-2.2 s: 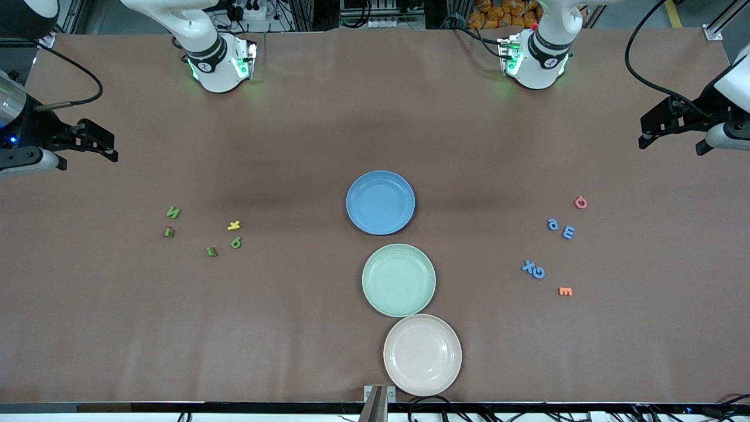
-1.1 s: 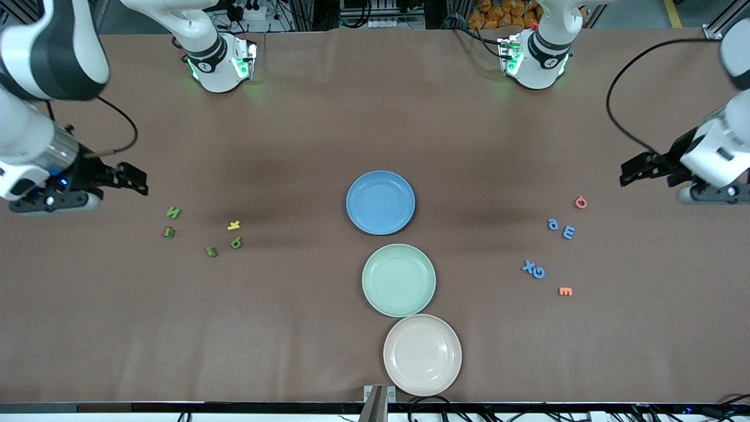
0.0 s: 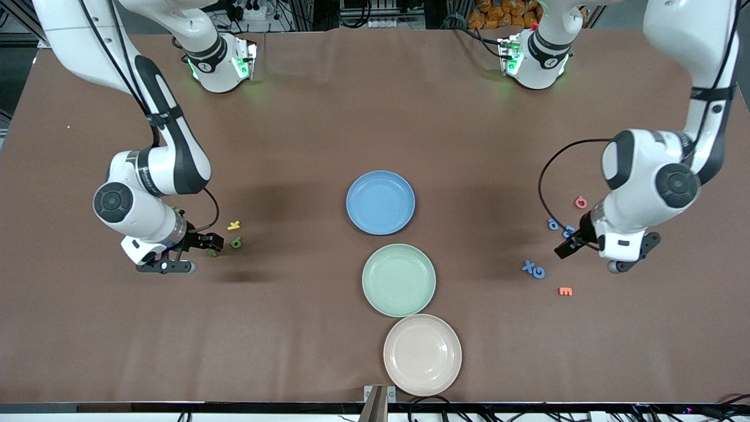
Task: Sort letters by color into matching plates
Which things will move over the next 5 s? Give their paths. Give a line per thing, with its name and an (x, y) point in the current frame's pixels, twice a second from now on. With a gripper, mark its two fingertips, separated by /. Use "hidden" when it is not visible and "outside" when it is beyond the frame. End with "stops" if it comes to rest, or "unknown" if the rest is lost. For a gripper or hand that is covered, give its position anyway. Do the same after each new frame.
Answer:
robot's left gripper: (558, 253)/(581, 232) (547, 274)/(560, 247) (547, 286)/(555, 256) (543, 287)/(551, 257) (537, 285)/(545, 256) (533, 284)/(541, 255) (533, 284)/(541, 255) (535, 285)/(543, 256) (534, 284)/(540, 264) (535, 281)/(538, 270) (536, 285)/(539, 273)
robot's right gripper: (189, 249)/(218, 249) (188, 251)/(216, 252) (194, 251)/(220, 251) (200, 254)/(215, 253) (206, 254)/(210, 254) (204, 254)/(208, 254) (219, 247)/(222, 247) (260, 245)/(263, 245) (288, 244)/(291, 245) (330, 249)/(332, 250) (360, 253)/(363, 255)

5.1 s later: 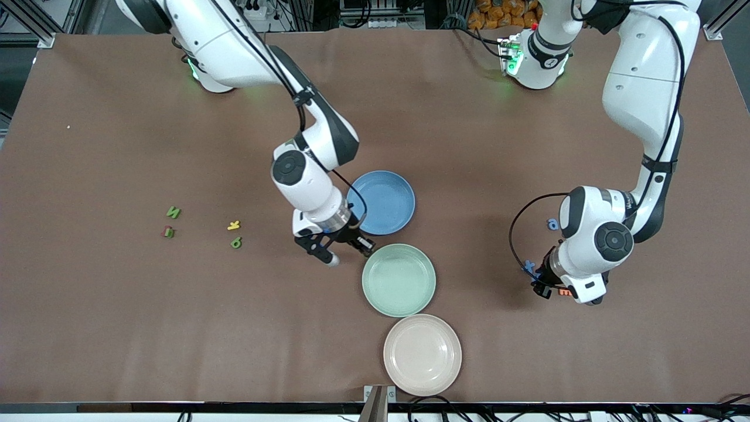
blue letter G: (538, 275) hidden hidden hidden hidden hidden hidden hidden (396, 211) stops
robot's left gripper: (535, 285)/(538, 274) (515, 271)/(520, 260) (498, 248)/(505, 238) (489, 223)/(497, 213) (467, 207)/(475, 199) (431, 194)/(440, 186) (400, 195)/(409, 188) (388, 205)/(400, 197) (399, 223)/(424, 204) (448, 249)/(469, 226) (490, 266)/(504, 238)
robot's right gripper: (366, 252)/(368, 254) (389, 253)/(392, 254) (393, 258)/(397, 261) (389, 267)/(397, 272) (352, 272)/(361, 278) (304, 254)/(316, 259) (268, 235)/(282, 239) (243, 228)/(257, 234) (243, 229)/(255, 237) (232, 230)/(243, 238) (226, 238)/(237, 246)

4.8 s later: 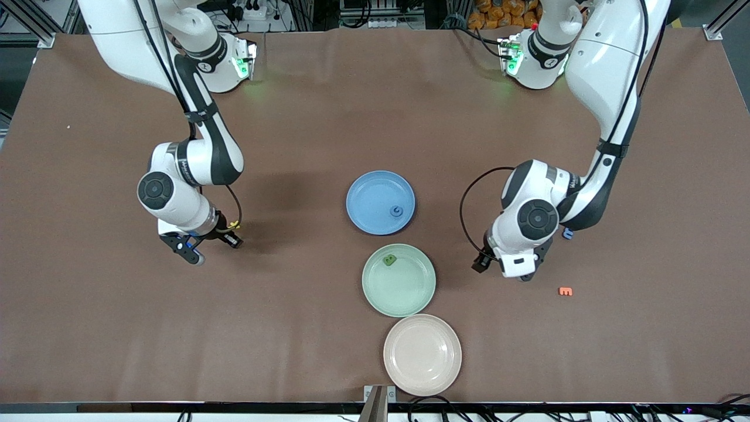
robot's left gripper: (477, 262)/(493, 235) (505, 274)/(517, 245) (512, 281)/(523, 253) (519, 282)/(529, 255) (524, 285)/(534, 257) (525, 288)/(536, 260) (519, 286)/(530, 259) (522, 286)/(533, 259) (521, 285)/(532, 258) (523, 281)/(528, 266) (524, 279)/(528, 269)
robot's right gripper: (227, 234)/(238, 243) (227, 241)/(238, 249) (228, 241)/(239, 250) (229, 242)/(240, 250) (232, 242)/(240, 248) (233, 243)/(239, 248) (233, 245)/(239, 249) (232, 243)/(239, 247) (235, 243)/(242, 248) (255, 241)/(262, 246) (291, 241)/(298, 247)

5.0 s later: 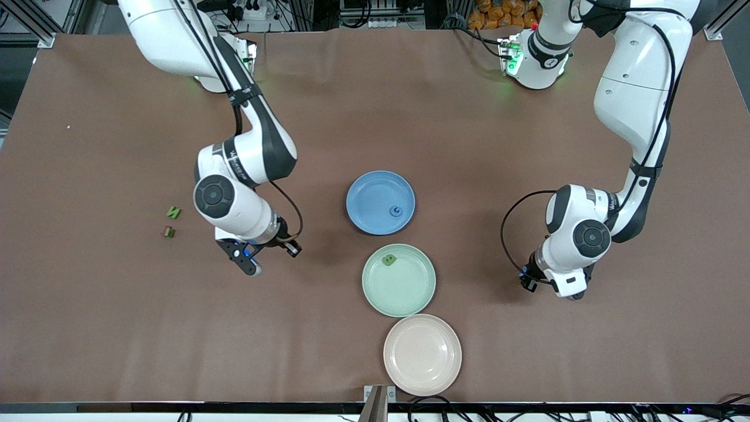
green letter P: hidden hidden (345, 264) (361, 266) (377, 267) (387, 267) stops
blue letter X: (525, 272) hidden (519, 253) hidden hidden hidden hidden hidden (388, 202) stops
robot's left gripper: (524, 279)/(528, 269) (527, 276)/(532, 265) (511, 257)/(517, 247) (490, 244)/(497, 235) (458, 222)/(467, 213) (443, 212)/(451, 204) (419, 192)/(427, 184) (399, 179)/(408, 171) (386, 179)/(399, 168) (384, 189)/(407, 168) (421, 214)/(443, 191)
robot's right gripper: (290, 241)/(296, 247) (319, 245)/(324, 252) (343, 258)/(348, 266) (356, 263)/(361, 269) (376, 267)/(381, 273) (382, 265)/(387, 271) (386, 259)/(394, 268) (377, 250)/(390, 264) (347, 249)/(361, 263) (321, 242)/(338, 255) (284, 235)/(301, 246)

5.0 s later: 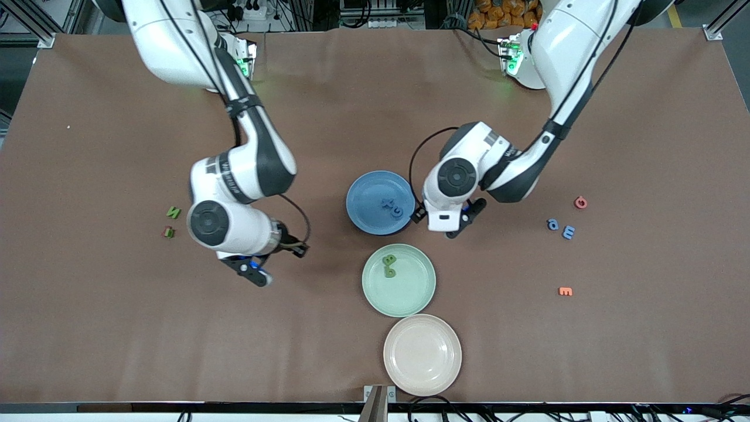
robot's left gripper: (419, 213)/(441, 190) (449, 222)/(476, 204) (478, 224)/(510, 213) (487, 216)/(519, 207) (502, 206)/(536, 205) (526, 211)/(560, 214) (549, 217)/(584, 221) (569, 215)/(604, 223) (559, 211)/(594, 220) (568, 212)/(601, 228) (562, 211)/(590, 229)
robot's right gripper: (287, 235)/(305, 246) (237, 227)/(255, 236) (200, 226)/(218, 231) (182, 226)/(200, 228) (163, 227)/(180, 228) (155, 228)/(173, 228) (155, 230)/(172, 230) (157, 233)/(173, 233) (168, 235)/(174, 235) (171, 234)/(174, 234) (177, 231)/(180, 231)

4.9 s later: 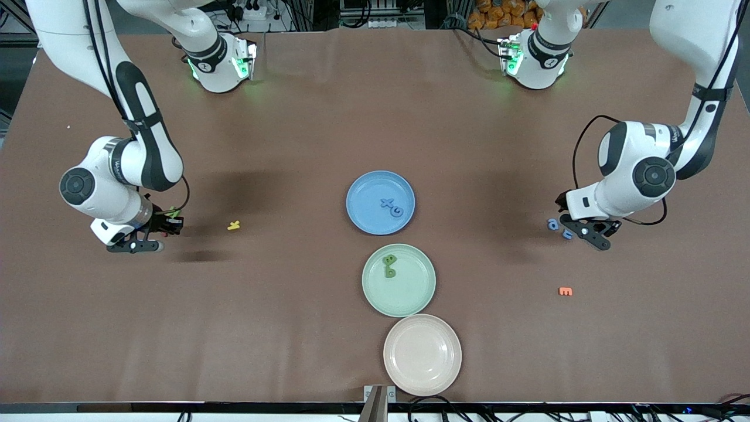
green letter U: hidden hidden hidden hidden hidden (339, 274) (351, 276) (373, 273) (379, 273) (382, 280) (381, 283)
robot's left gripper: (562, 211)/(591, 229) (569, 217)/(596, 237) (569, 225)/(596, 242) (564, 228)/(591, 244) (558, 232)/(586, 248) (559, 232)/(586, 247) (564, 231)/(592, 246) (561, 231)/(589, 244) (572, 236)/(580, 240) (570, 236)/(579, 240) (564, 241)/(572, 245)
robot's right gripper: (174, 231)/(177, 231) (198, 235)/(202, 236) (245, 244)/(248, 246) (289, 255)/(293, 256) (310, 268)/(313, 270) (333, 276)/(335, 278) (347, 278)/(349, 281) (373, 274)/(375, 276) (378, 274)/(380, 276) (375, 271)/(383, 279) (358, 269)/(374, 288)

